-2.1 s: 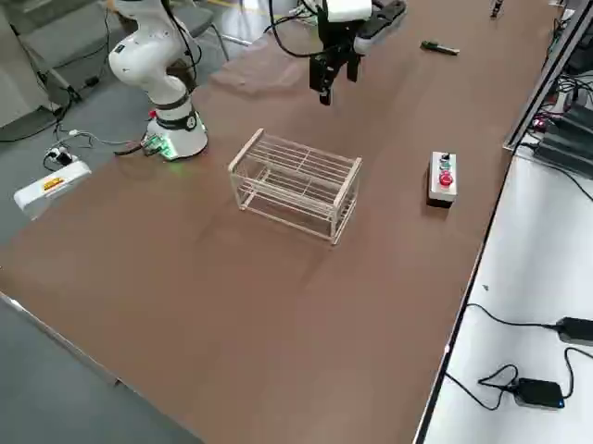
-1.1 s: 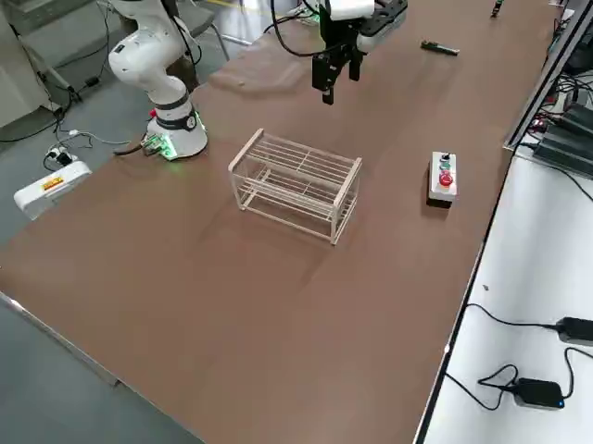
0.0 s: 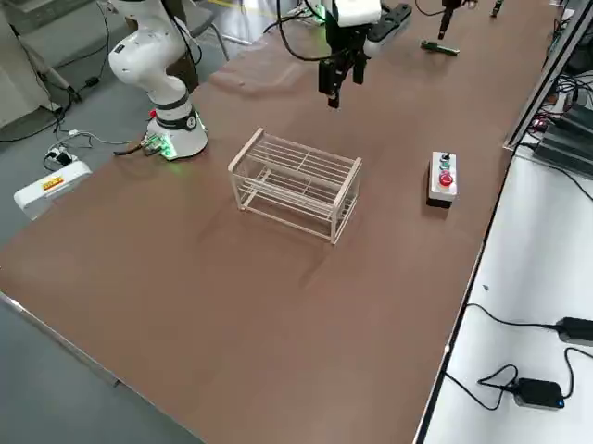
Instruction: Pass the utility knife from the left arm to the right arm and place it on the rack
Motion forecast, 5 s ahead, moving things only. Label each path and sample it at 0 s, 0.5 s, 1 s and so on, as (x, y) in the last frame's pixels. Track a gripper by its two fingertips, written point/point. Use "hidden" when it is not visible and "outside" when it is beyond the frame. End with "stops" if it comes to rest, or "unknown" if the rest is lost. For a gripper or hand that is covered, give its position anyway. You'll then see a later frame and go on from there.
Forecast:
green and black utility knife: (440, 48) (440, 48) (440, 48) (440, 48) (440, 48) (441, 48) (442, 46) (449, 38) (453, 29) (441, 18) (426, 10)
left gripper: (334, 107)/(359, 83) (338, 107)/(363, 83) (340, 102)/(364, 78) (341, 94)/(364, 70) (342, 86)/(366, 62) (343, 83)/(367, 59) (345, 80)/(368, 55) (352, 75)/(367, 50) (363, 64)/(372, 40) (391, 30)/(398, 15) (408, 9)/(414, 0)
right gripper: (440, 39)/(447, 25) (435, 48)/(441, 34) (435, 52)/(441, 38) (439, 53)/(444, 39) (441, 53)/(446, 42) (443, 52)/(446, 44) (446, 50)/(447, 44) (454, 42)/(456, 36) (459, 34)/(461, 28) (449, 24)/(451, 18) (436, 17)/(438, 12)

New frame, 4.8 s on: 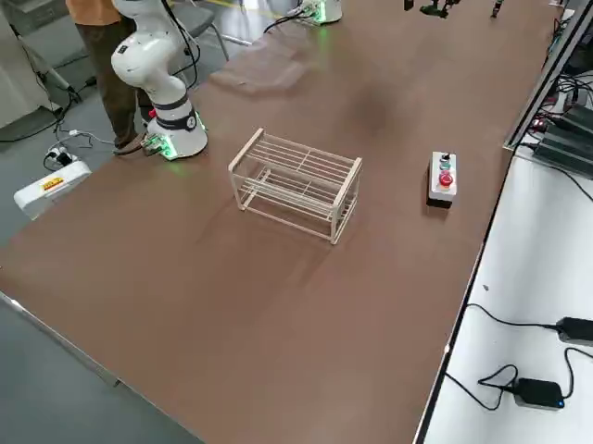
green and black utility knife: (434, 11) (415, 8) (401, 5) (404, 1) (405, 0) (407, 0) hidden hidden hidden hidden hidden
right gripper: (443, 18)/(445, 12) (425, 17)/(428, 12) (411, 15)/(414, 10) (412, 9)/(414, 4) (412, 8)/(415, 4) (413, 7)/(416, 3) (413, 5)/(416, 2) (413, 3)/(416, 1) (413, 2)/(417, 0) (414, 3)/(422, 0) outside

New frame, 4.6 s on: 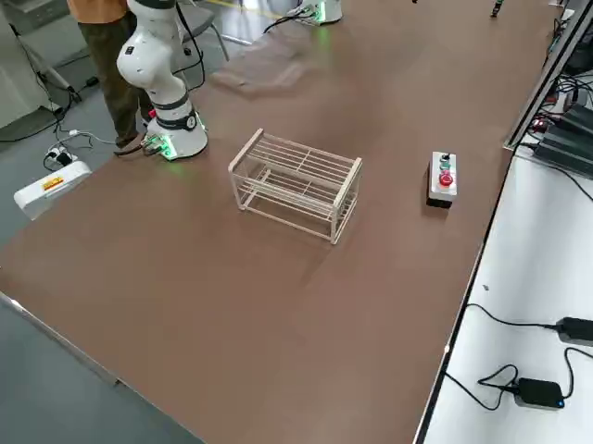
green and black utility knife: hidden hidden (404, 5) (382, 36) (359, 68) (342, 94) (325, 120) (316, 137) (313, 148) (309, 159) (308, 162)
left gripper: outside outside outside outside (347, 58)/(353, 52) (329, 86)/(334, 80) (310, 115)/(316, 107) (299, 133)/(305, 126) (294, 145)/(300, 137) (288, 157)/(294, 149) (288, 153)/(297, 141)

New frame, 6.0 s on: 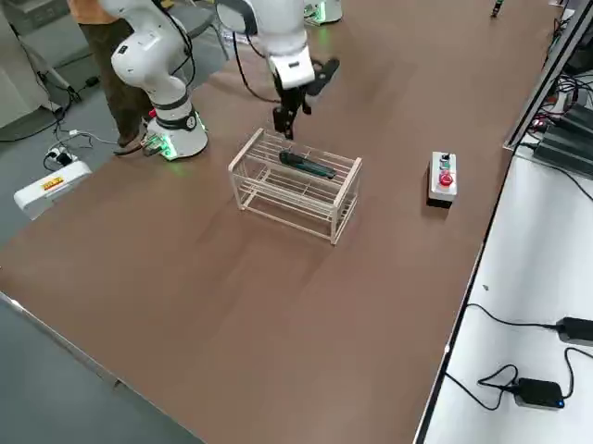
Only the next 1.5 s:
left gripper: (289, 139)/(308, 114) (297, 115)/(318, 91) (305, 91)/(328, 69) (310, 77)/(335, 55)

